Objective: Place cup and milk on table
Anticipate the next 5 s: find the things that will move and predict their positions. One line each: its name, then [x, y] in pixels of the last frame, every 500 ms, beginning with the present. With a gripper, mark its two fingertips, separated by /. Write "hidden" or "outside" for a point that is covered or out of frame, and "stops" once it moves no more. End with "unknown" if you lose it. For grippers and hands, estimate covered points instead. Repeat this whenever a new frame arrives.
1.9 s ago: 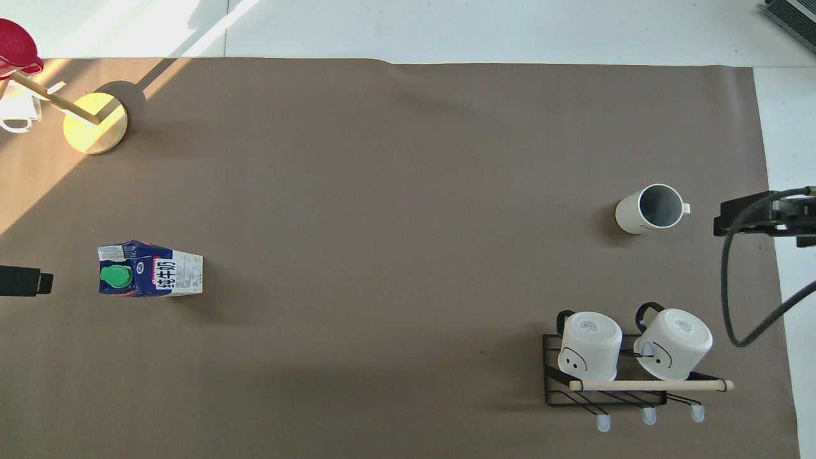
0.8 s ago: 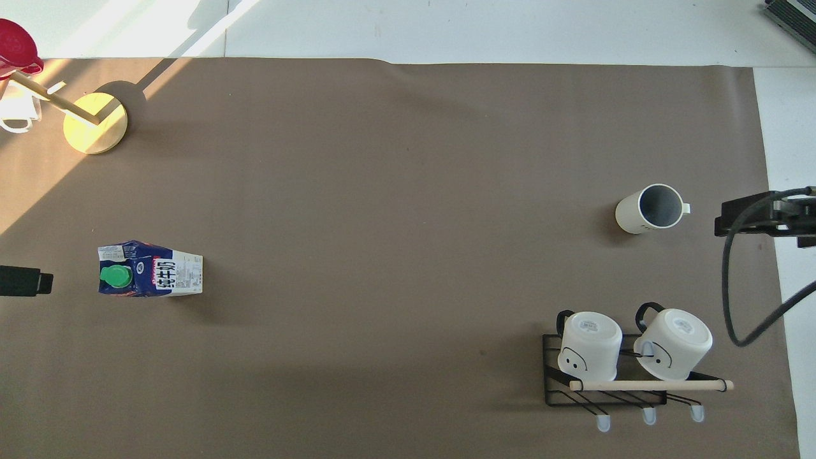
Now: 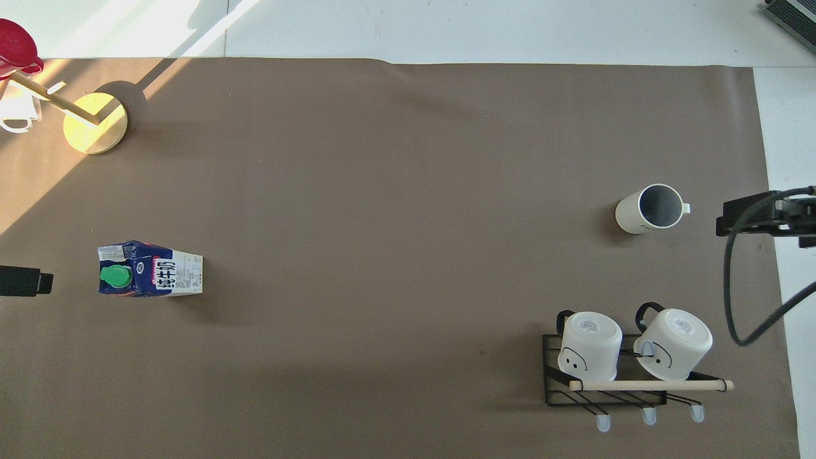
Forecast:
white cup with grey inside: [651, 209] [651, 209] [651, 209] [651, 209] [651, 209] [651, 209] [651, 209] [651, 209] [651, 209] [600, 200] [513, 212]
robot's left gripper: [41, 283]/outside [41, 283]/outside [41, 283]/outside [41, 283]/outside [41, 283]/outside [41, 283]/outside [41, 283]/outside [43, 283]/outside [81, 283]/[10, 280] [126, 285]/[64, 283] [142, 285]/[85, 280]
robot's right gripper: [802, 237]/[724, 226] [805, 237]/[727, 226] [808, 226]/[730, 215] [800, 208]/[727, 195] [759, 192]/[697, 183] [690, 194]/[640, 188] [662, 202]/[616, 197] [644, 210]/[614, 207] [627, 208]/[625, 208] [576, 193]/[574, 193] [489, 205]/[487, 205]

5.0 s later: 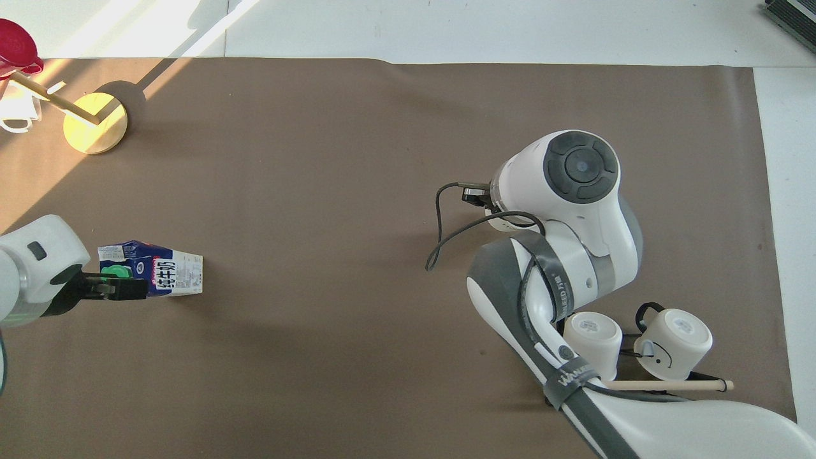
white cup with grey inside: [513, 212] hidden hidden hidden hidden [404, 265] stops
blue milk carton with green cap: [149, 270] [149, 270] [149, 270] [149, 270] [144, 261] [150, 249] [187, 244] [243, 252] [301, 258] [327, 257] [330, 258]
robot's left gripper: [142, 285]/[85, 280] [151, 277]/[95, 271] [154, 272]/[99, 267] [152, 271]/[110, 267] [144, 266]/[114, 262] [134, 243]/[105, 241] [181, 239]/[152, 240] [239, 247]/[210, 249] [309, 256]/[281, 260] [335, 250]/[308, 254] [336, 250]/[309, 254]
robot's right gripper: [489, 205]/[487, 205] [412, 241]/[410, 241] [391, 255]/[389, 255] [397, 262]/[378, 257] [416, 247]/[370, 232] [486, 214]/[438, 194] [592, 199]/[541, 176] [695, 193]/[637, 174] [780, 181]/[712, 163] [803, 207]/[724, 195] [772, 214]/[695, 205]

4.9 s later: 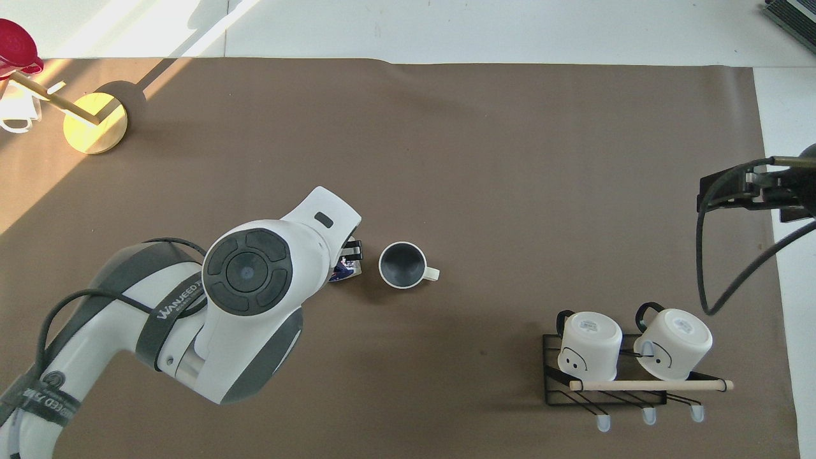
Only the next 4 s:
robot's left gripper: [335, 250]/[308, 253] [339, 252]/[310, 254] [340, 257]/[307, 257] [325, 243]/[267, 246] [207, 226]/[136, 227] [95, 231]/[15, 233] [47, 240]/outside [69, 240]/outside [75, 243]/outside
robot's right gripper: [784, 211]/[705, 202] [765, 224]/[690, 213] [767, 226]/[693, 214] stops

